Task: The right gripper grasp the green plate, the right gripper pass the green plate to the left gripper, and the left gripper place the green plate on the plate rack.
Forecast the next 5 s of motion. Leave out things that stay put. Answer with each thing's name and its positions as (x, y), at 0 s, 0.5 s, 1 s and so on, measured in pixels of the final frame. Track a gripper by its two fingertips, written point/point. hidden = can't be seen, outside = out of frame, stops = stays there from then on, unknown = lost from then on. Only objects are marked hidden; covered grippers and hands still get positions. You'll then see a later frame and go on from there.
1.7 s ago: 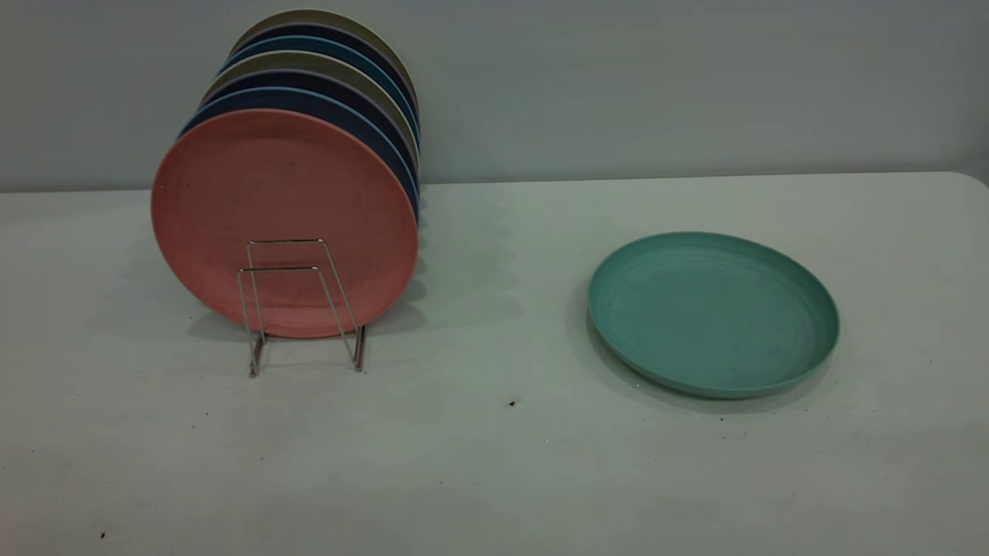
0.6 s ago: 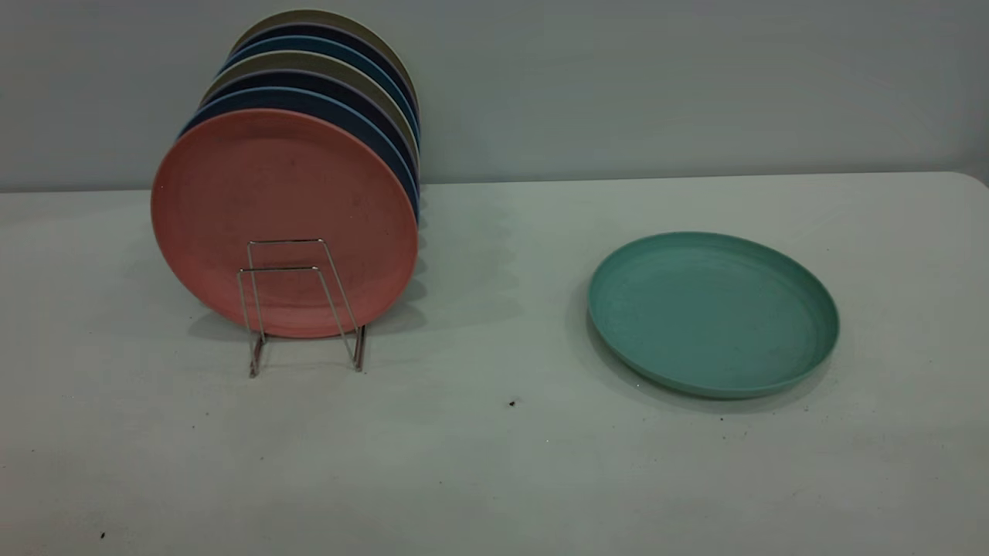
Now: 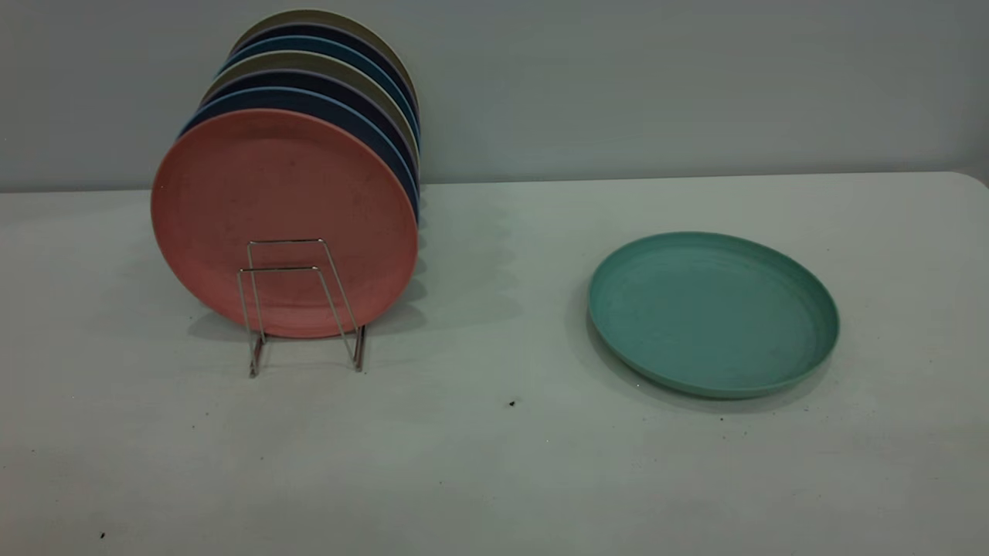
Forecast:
green plate: (712, 314) (712, 314) (712, 314) (712, 314) (712, 314) (712, 314) (712, 314) (699, 312) (723, 313) (694, 286) (598, 284)
robot's left gripper: outside outside outside outside outside outside outside outside outside (123, 215)/(169, 179) (232, 244)/(271, 208)
robot's right gripper: outside outside outside (857, 109)/(901, 131) (848, 252)/(880, 275) (859, 277)/(894, 295) (826, 331)/(857, 354) (772, 331)/(796, 344) (818, 328)/(819, 328) (821, 237)/(822, 238) (711, 257)/(712, 258)

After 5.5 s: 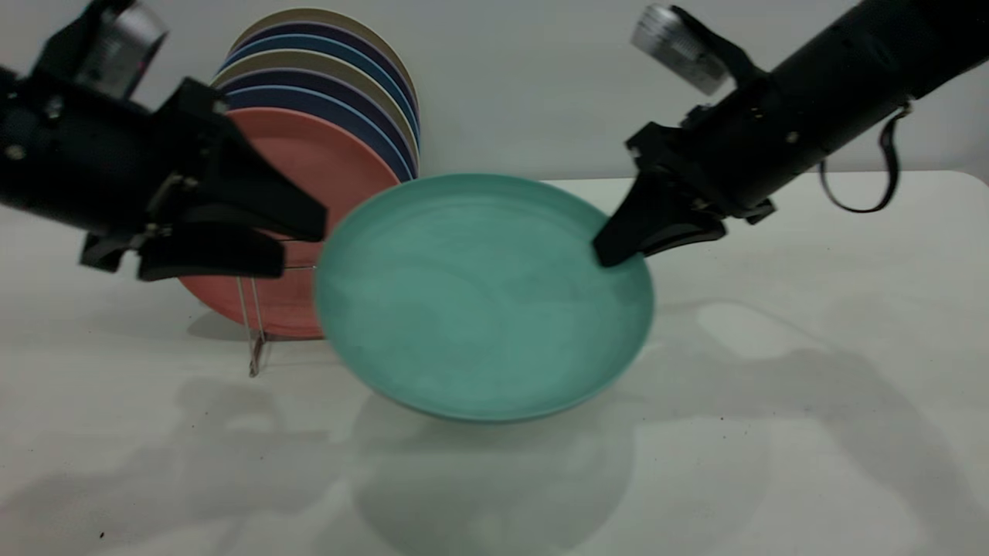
green plate: (484, 297) (469, 273) (442, 252) (417, 229) (341, 188) (264, 148) (227, 127) (233, 130) (240, 156) (251, 208) (258, 239)
robot's left gripper: (285, 263)/(323, 227) (305, 269)/(346, 243) (323, 270)/(361, 243) (347, 244)/(359, 233) (295, 218)/(308, 215) (226, 140)/(226, 153) (208, 30)/(209, 47) (220, 63)/(222, 80) (230, 93)/(230, 109) (245, 147)/(245, 162) (253, 179)/(253, 194)
robot's right gripper: (603, 255)/(604, 255) (574, 198)/(577, 199) (569, 202)/(570, 203) (545, 176)/(550, 179) (600, 172)/(640, 190) (724, 212)/(763, 224) stops

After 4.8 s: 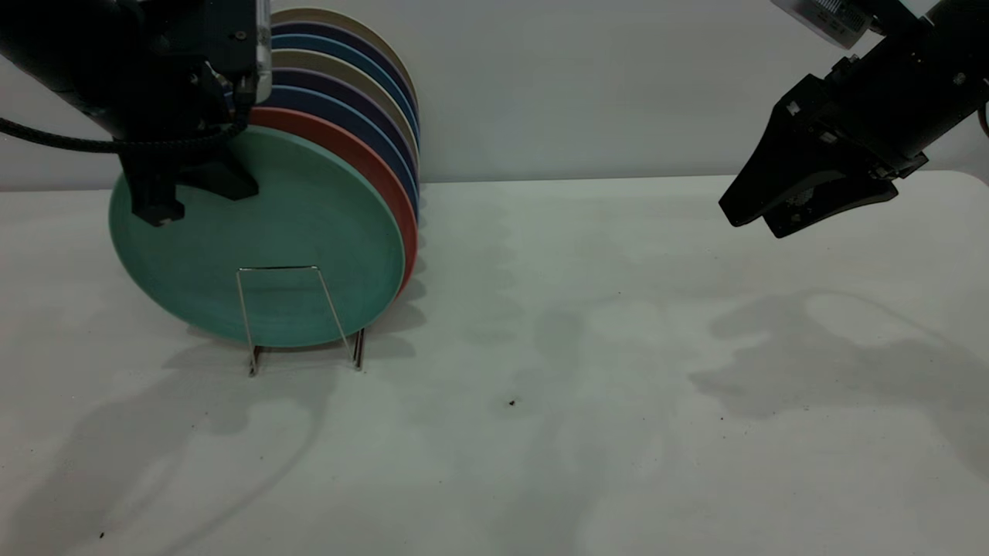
green plate: (257, 235) (260, 244) (274, 249) stops
robot's left gripper: (251, 174)/(251, 189) (254, 179)/(254, 198) (250, 143)/(251, 190) (211, 51)/(212, 103) outside/(0, 38) outside outside outside outside outside outside
robot's right gripper: (729, 216)/(767, 228) (729, 216)/(767, 228) (729, 216)/(767, 227) (731, 218)/(770, 228) (910, 161)/(973, 156) outside outside outside outside outside outside

